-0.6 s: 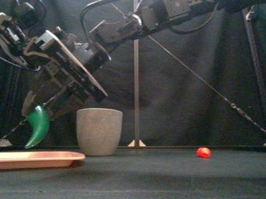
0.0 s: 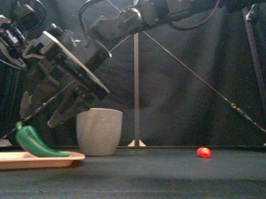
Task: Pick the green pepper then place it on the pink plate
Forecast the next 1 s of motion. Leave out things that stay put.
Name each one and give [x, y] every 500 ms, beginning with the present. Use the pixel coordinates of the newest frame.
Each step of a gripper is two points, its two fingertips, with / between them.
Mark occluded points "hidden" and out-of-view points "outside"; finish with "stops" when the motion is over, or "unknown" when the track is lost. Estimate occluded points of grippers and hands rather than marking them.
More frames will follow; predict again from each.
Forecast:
green pepper: [37, 144] [30, 150] [30, 150]
right gripper: [22, 118]/[50, 126] [56, 67]/[73, 80] [86, 10]/[92, 38]

